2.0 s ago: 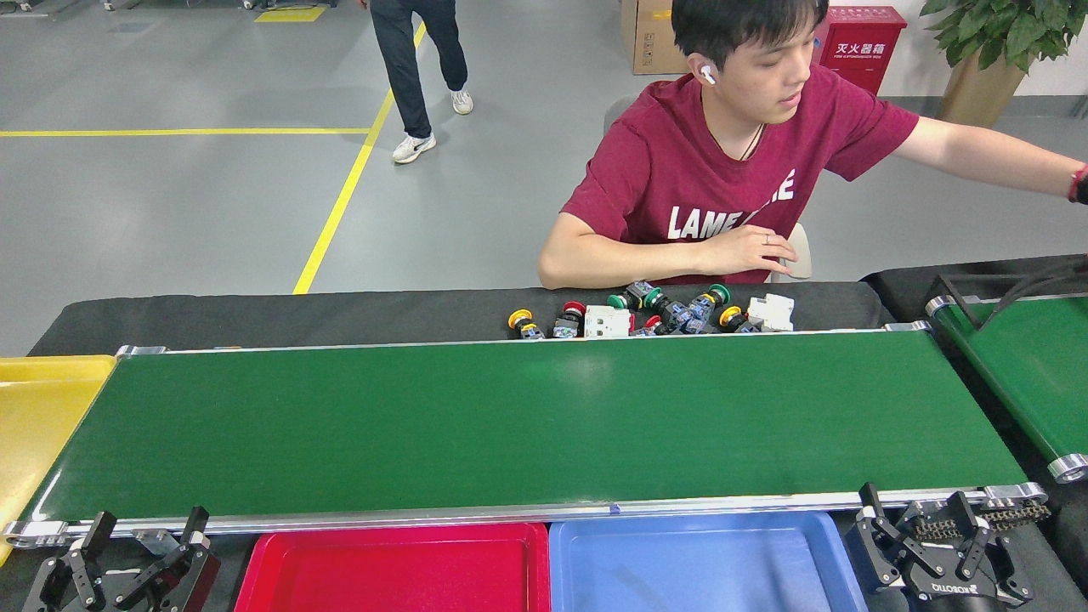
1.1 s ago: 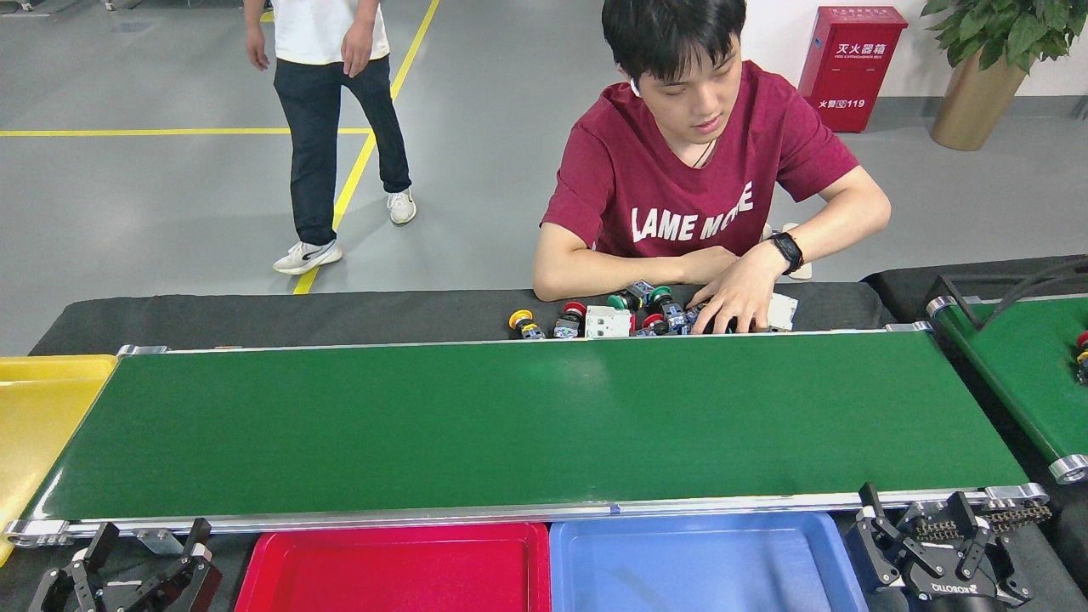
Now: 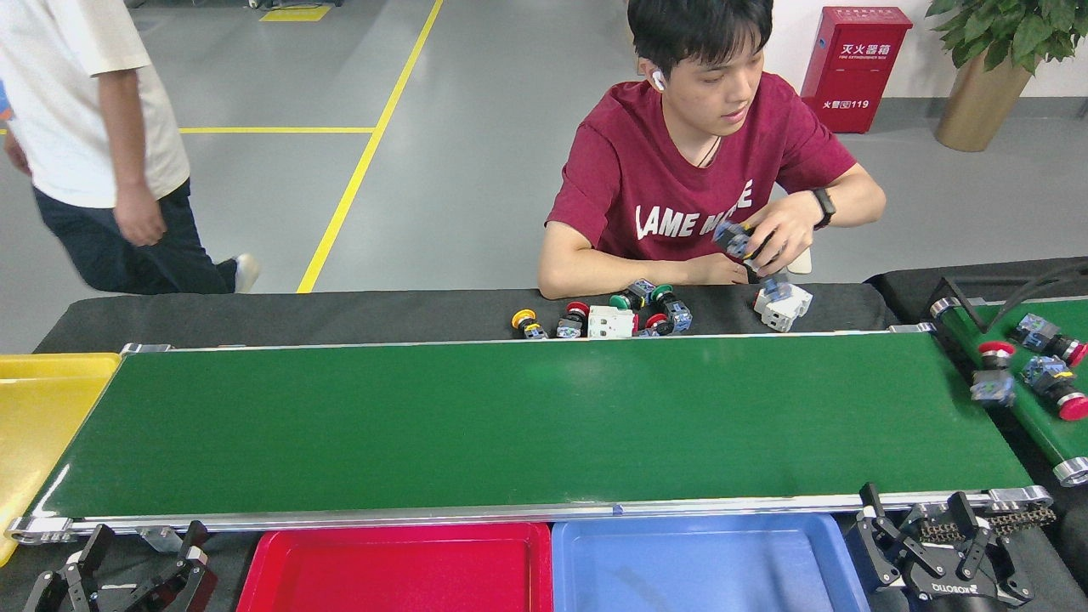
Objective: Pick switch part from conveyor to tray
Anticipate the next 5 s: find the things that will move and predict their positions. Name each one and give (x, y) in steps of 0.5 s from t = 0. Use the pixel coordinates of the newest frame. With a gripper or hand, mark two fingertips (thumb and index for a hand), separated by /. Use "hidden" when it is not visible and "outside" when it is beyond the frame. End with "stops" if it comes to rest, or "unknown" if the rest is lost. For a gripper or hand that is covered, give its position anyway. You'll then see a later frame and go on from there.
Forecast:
red push-button switch: (1056, 388) (965, 413) (914, 413) (883, 415) (849, 413) (808, 403) (757, 411) (598, 498) (504, 566) (480, 591) (477, 592)
red push-button switch: (995, 374) (908, 376) (875, 377) (845, 377) (813, 377) (766, 370) (724, 366) (697, 368) (667, 369) (634, 369) (595, 369)
red push-button switch: (1051, 340) (1020, 350) (966, 392) (924, 403) (891, 403) (851, 406) (816, 408) (792, 409) (762, 411) (727, 410) (687, 410)
green push-button switch: (741, 245) hidden (1079, 374) (1046, 380) (970, 403) (939, 407) (909, 411) (881, 414) (850, 416) (815, 415) (775, 413)
green push-button switch: (768, 272) (1083, 355) (1041, 351) (1002, 359) (938, 364) (903, 363) (874, 365) (849, 368) (820, 369) (788, 369) (748, 367)
yellow push-button switch: (758, 260) hidden (1076, 344) (1052, 345) (1006, 351) (959, 365) (929, 374) (904, 378) (875, 379) (842, 379) (802, 377)
white circuit breaker: (782, 306) (784, 306) (801, 302) (1058, 252) (1085, 359) (1067, 362) (1030, 369) (973, 380) (932, 385) (897, 385) (856, 382)
green push-button switch: (672, 308) (673, 308) (673, 308) (675, 308) (675, 308) (674, 310) (673, 314) (673, 317) (668, 316) (812, 295) (942, 354)
red push-button switch: (651, 330) (653, 330) (653, 330) (655, 330) (655, 330) (655, 330) (655, 329) (655, 327) (673, 320) (836, 300) (970, 365)
green push-button switch: hidden hidden hidden hidden hidden hidden hidden hidden hidden (979, 294) (998, 410)
white circuit breaker with red lever: (610, 323) (612, 323) (612, 323) (614, 323) (614, 323) (614, 323) (614, 319) (614, 307) (613, 303) (610, 303) (604, 301)
hand on the left: (738, 260)/(751, 277) (734, 262)/(746, 279) (731, 264)/(745, 279) (731, 265)/(745, 279) (729, 267)/(742, 281) (721, 270)/(735, 282) stops
hand on the right: (741, 228)/(748, 255) (1065, 344)/(1075, 338) (785, 264)/(810, 293) (1016, 254)/(1070, 238) (938, 285)/(976, 276) (658, 311)/(634, 312) (657, 310)/(628, 310) (664, 311)/(635, 313) (668, 304)/(660, 321) (803, 300)/(826, 313) (870, 351)/(903, 362)
robot's left gripper: (109, 529)/(196, 525) (109, 530)/(196, 526) (111, 529)/(198, 526) (127, 523)/(212, 521) (137, 521)/(221, 521) (137, 522)/(221, 522) (136, 524)/(220, 524) (137, 524)/(221, 524) (138, 522)/(222, 522) (138, 521)/(222, 521) (228, 491)/(304, 503)
robot's right gripper: (950, 496)/(868, 488) (950, 493)/(867, 486) (944, 492)/(863, 485) (908, 442)/(835, 431) (860, 409)/(793, 400) (792, 394)/(791, 394) (805, 367)/(804, 367) (617, 464)/(614, 467) (521, 526)/(469, 584) (621, 434)/(561, 477) (868, 495)/(794, 510)

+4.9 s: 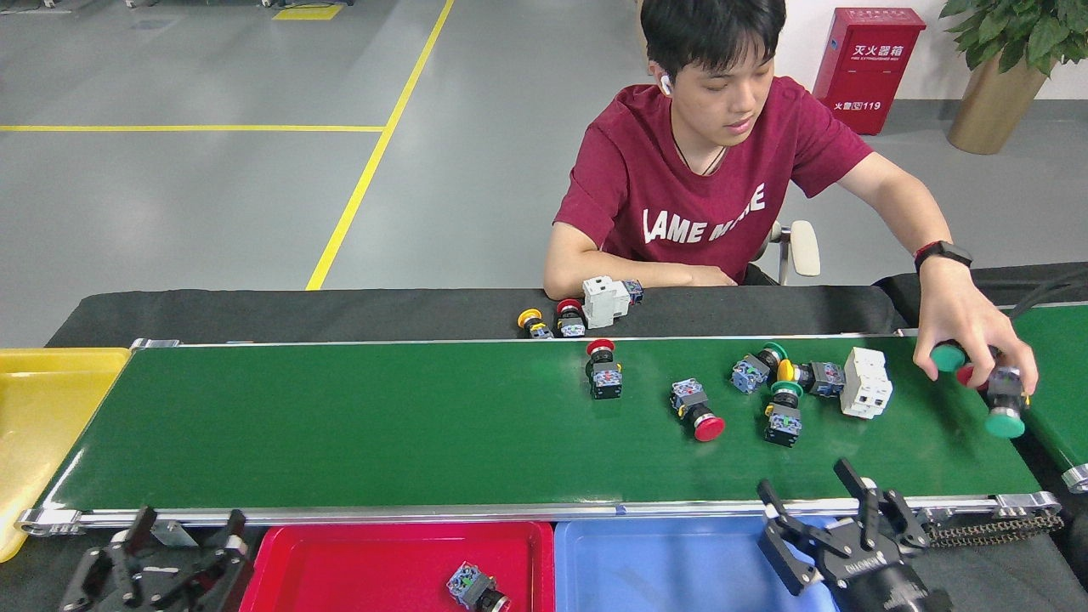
red push-button switch: (604, 369) (564, 369) (536, 369) (502, 369) (467, 370) (433, 375) (400, 456) (385, 573) (397, 583) stops
red push-button switch: (695, 410) (656, 410) (624, 408) (588, 409) (550, 410) (514, 410) (487, 411) (459, 412) (424, 414) (385, 416) (351, 415)
green push-button switch: (784, 413) (743, 411) (711, 411) (673, 410) (637, 408) (612, 440) (542, 537) (451, 608) stops
green push-button switch: (756, 367) (717, 367) (687, 365) (653, 365) (617, 365) (583, 367) (559, 369) (533, 370) (500, 371) (464, 373) (431, 373)
yellow push-button switch: (811, 377) (772, 376) (741, 376) (706, 375) (671, 374) (636, 375) (609, 378) (583, 379) (551, 380) (513, 382) (481, 381)
white circuit breaker: (865, 382) (823, 381) (791, 379) (755, 379) (717, 378) (680, 379) (653, 382) (627, 385) (593, 387) (554, 388) (520, 387)
green push-button switch: (952, 350) (905, 367) (874, 365) (839, 367) (802, 366) (767, 365) (744, 369) (722, 373) (689, 374) (652, 374) (619, 374)
red push-button switch: (976, 364) (950, 369) (920, 369) (885, 370) (848, 369) (814, 369) (790, 373) (769, 378) (736, 379) (699, 378) (666, 377)
green push-button switch: (1003, 405) (980, 427) (949, 428) (911, 428) (871, 427) (835, 426) (808, 433) (783, 439) (748, 439) (709, 439) (673, 439)
white circuit breaker with red lever: (605, 301) (599, 301) (752, 257) (929, 330) (1005, 380) (944, 392) (915, 403) (895, 410) (861, 411) (822, 410) (786, 409)
green push-button switch: (619, 294) (612, 294) (609, 294) (610, 294) (594, 306) (575, 323) (602, 320) (636, 318) (703, 300) (866, 320) (922, 368)
red push-button switch: (569, 321) (563, 321) (563, 321) (564, 321) (555, 323) (551, 326) (584, 324) (620, 320) (694, 298) (861, 335) (907, 398)
yellow push-button switch: (536, 326) (529, 328) (529, 328) (530, 327) (525, 327) (529, 328) (568, 326) (604, 320) (678, 290) (862, 352) (932, 468)
hand on the left: (719, 272)/(736, 284) (708, 272)/(725, 284) (709, 272)/(726, 284) (706, 274)/(722, 285) (679, 280)/(695, 289) (644, 284)/(661, 293) (668, 279)/(686, 290) (702, 275)/(720, 286) (705, 275)/(723, 286) (704, 275)/(721, 285) (733, 250)/(742, 270)
hand on the right: (932, 376)/(974, 384) (656, 265)/(656, 286) (758, 235)/(773, 267) (662, 255)/(666, 275) (561, 282)/(558, 300) (513, 306)/(510, 331) (559, 306)/(561, 327) (595, 305)/(604, 323) (651, 287)/(668, 295) (822, 309)/(861, 314) (867, 273)/(909, 280)
robot's left gripper: (152, 510)/(235, 514) (441, 409)/(513, 433) (475, 388)/(541, 408) (461, 372)/(525, 387) (448, 372)/(510, 384) (439, 358)/(439, 358) (383, 383)/(384, 383) (366, 536)/(415, 598) (205, 522)/(286, 530) (271, 449)/(345, 464) (304, 430)/(373, 441)
robot's right gripper: (833, 462)/(762, 481) (900, 520)/(823, 532) (803, 456)/(734, 467) (708, 408)/(644, 415) (631, 401)/(630, 401) (620, 402)/(619, 402) (541, 528)/(526, 545) (538, 531)/(481, 591) (767, 434)/(701, 453) (859, 520)/(786, 526) (755, 458)/(686, 465)

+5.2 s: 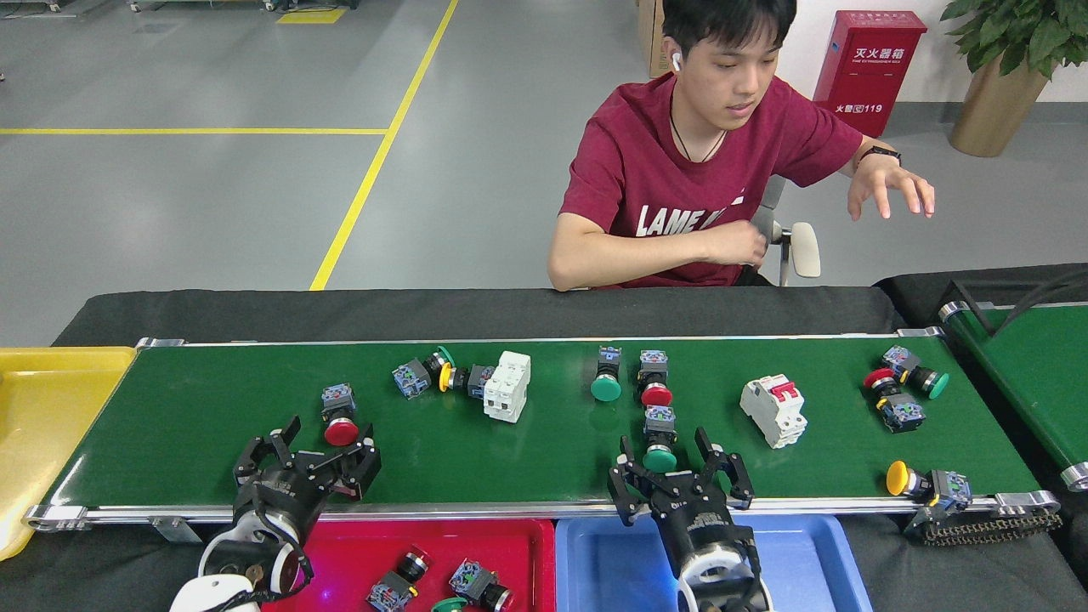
red push-button switch: (338, 415) (319, 414) (327, 492) (340, 597) (342, 610) (339, 610) (333, 610) (336, 610) (343, 610) stops
green push-button switch: (420, 372) (390, 372) (355, 373) (322, 374) (291, 374) (256, 377) (216, 381) (190, 379) (165, 375) (138, 372) (99, 376)
yellow push-button switch: (469, 381) (437, 379) (401, 380) (368, 382) (335, 381) (302, 384) (261, 388) (236, 387) (212, 383) (182, 381) (152, 381)
white circuit breaker: (507, 386) (473, 386) (436, 387) (402, 387) (368, 389) (333, 389) (290, 393) (309, 401) (330, 449) (314, 473) (300, 469)
green push-button switch: (607, 374) (573, 372) (539, 375) (507, 376) (475, 376) (441, 376) (401, 378) (375, 378) (346, 376) (317, 376) (286, 376)
red push-button switch: (653, 377) (619, 377) (586, 379) (555, 381) (522, 381) (489, 381) (449, 383) (421, 383) (393, 381) (363, 381) (331, 381)
green push-button switch: (660, 439) (635, 426) (584, 479) (515, 570) (514, 566) (512, 563) (507, 563) (511, 563) stops
white circuit breaker with red lever: (773, 410) (736, 408) (702, 410) (669, 413) (633, 413) (598, 413) (556, 414) (527, 415) (494, 415) (461, 415) (428, 415)
green push-button switch: (915, 372) (881, 371) (850, 374) (820, 374) (788, 374) (754, 374) (713, 373) (686, 373) (656, 376) (625, 376) (595, 376)
red push-button switch: (892, 400) (857, 400) (825, 402) (793, 403) (759, 401) (724, 401) (683, 400) (656, 402) (624, 401) (590, 402) (559, 403)
yellow push-button switch: (928, 486) (896, 485) (856, 461) (822, 465) (785, 466) (746, 464) (703, 464) (672, 464) (641, 461) (622, 458) (568, 512)
hand on the left: (755, 233)/(758, 260) (881, 465)/(914, 476) (775, 331)/(776, 349) (648, 283)/(639, 300) (641, 280)/(631, 296) (640, 280)/(629, 296) (631, 280)/(620, 296) (636, 280)/(625, 296) (644, 281)/(633, 296) stops
hand on the right: (855, 218)/(886, 214) (776, 256)/(785, 280) (768, 275)/(779, 290) (744, 281)/(756, 294) (734, 284)/(746, 296) (728, 282)/(740, 296) (719, 281)/(731, 295) (724, 282)/(736, 295) (733, 283)/(744, 296) stops
robot's left gripper: (301, 419)/(368, 428) (327, 410)/(329, 410) (299, 514)/(345, 543) (191, 541)/(266, 556) (200, 495)/(276, 507) (264, 396)/(333, 414) (268, 385)/(321, 392) (315, 400)/(315, 400) (351, 474)/(352, 475) (317, 469)/(319, 470) (312, 464)/(313, 465)
robot's right gripper: (696, 434)/(628, 442) (635, 419)/(635, 419) (601, 419)/(600, 419) (532, 541)/(475, 603) (547, 496)/(488, 549) (741, 408)/(672, 418) (836, 523)/(760, 527) (772, 464)/(700, 473) (672, 434)/(628, 440) (614, 442)/(613, 442) (579, 506)/(562, 522)

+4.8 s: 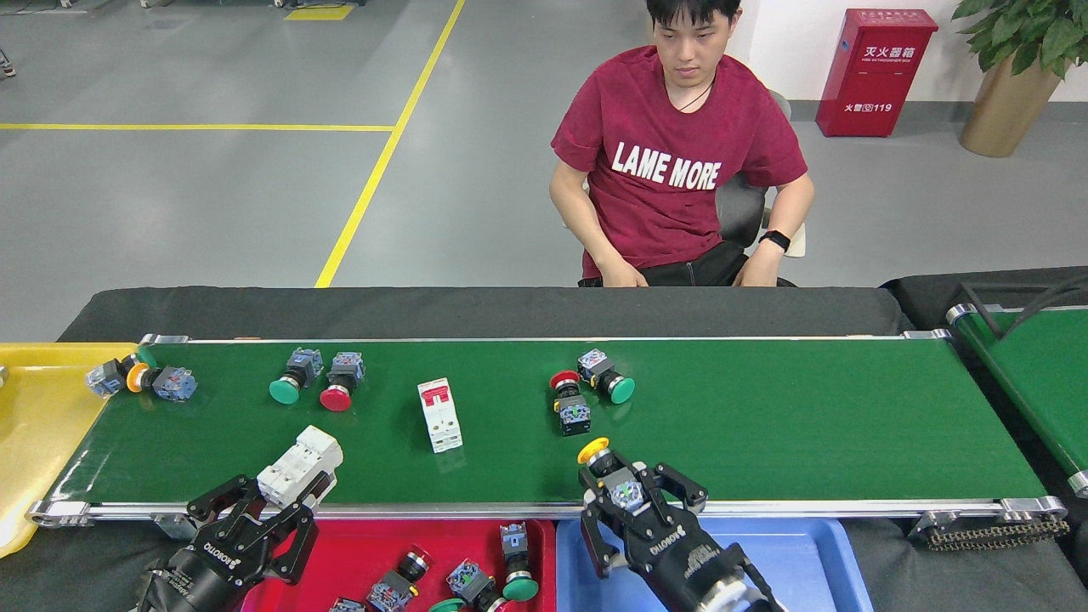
red push-button switch: (476, 586) (473, 589) (460, 594) (456, 597) (457, 597) (459, 596) (456, 596) stops
green push-button switch: (117, 372) (67, 381) (61, 382) (46, 386) (48, 386) (55, 383) (38, 384) (28, 384) (21, 386) stops
yellow push-button switch: (161, 381) (131, 382) (95, 393) (62, 417) (45, 435) (45, 436) (36, 440) (30, 444) stops
white circuit breaker: (299, 469) (311, 471) (382, 497) (607, 573) hidden hidden hidden hidden hidden hidden hidden
green push-button switch: (296, 376) (263, 376) (228, 377) (189, 382) (157, 382) (131, 378) (85, 394) (60, 403) (51, 406) stops
red push-button switch: (342, 381) (308, 381) (274, 382) (235, 386) (203, 387) (175, 384) (136, 387) (100, 392) (70, 415) stops
white circuit breaker with red lever: (439, 415) (403, 415) (366, 416) (325, 420) (290, 420) (259, 418) (217, 420) (184, 420) (195, 407) (312, 454) (554, 537)
green push-button switch: (605, 376) (571, 376) (536, 376) (499, 377) (468, 379) (438, 379) (399, 380) (364, 381) (331, 382) (301, 383) (265, 385)
red push-button switch: (569, 403) (534, 403) (499, 403) (460, 406) (427, 408) (396, 406) (355, 407) (319, 408) (286, 410) (262, 412) (227, 416)
yellow push-button switch: (612, 474) (494, 579) (492, 605) stops
robot's left gripper: (311, 466)/(313, 467) (314, 464)/(316, 465) (398, 493)/(400, 496) (596, 558)/(631, 604) (464, 520)/(530, 562) (165, 530)/(249, 535) (146, 446)/(222, 444) (154, 426)/(226, 419) (197, 392)/(197, 392) (318, 449)/(319, 449) (587, 575)/(590, 579)
robot's right gripper: (596, 473)/(592, 476) (542, 527)/(487, 590) (745, 429)/(682, 453) (930, 494)/(859, 498) (946, 503)/(870, 504) (914, 449)/(839, 447) (846, 453)/(771, 452) (846, 452)/(771, 452) (846, 452)/(770, 452) (853, 451)/(776, 450) (890, 453)/(812, 454)

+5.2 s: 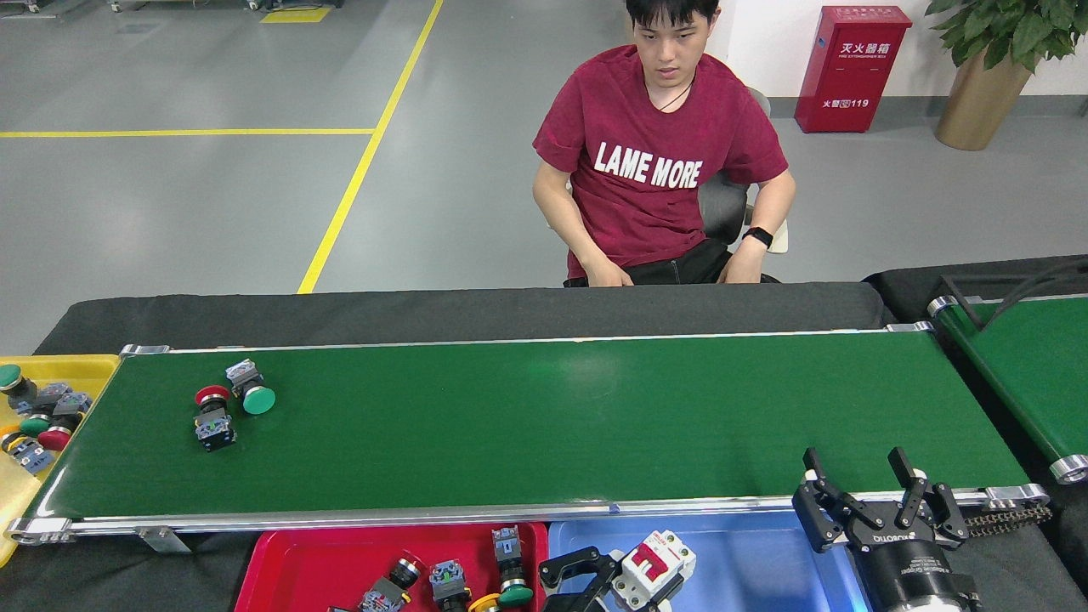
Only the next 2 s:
white circuit breaker with red lever: (655, 571) (620, 566) stops
green push-button switch: (250, 386) (216, 388) (186, 387) (151, 388) (131, 388)
red push-button switch: (212, 418) (178, 418) (147, 417) (111, 419) (88, 420)
robot's left gripper: (656, 554)/(673, 573) (559, 517)/(631, 561) (175, 531)/(258, 527) (180, 526)/(260, 530) (180, 523)/(260, 528)

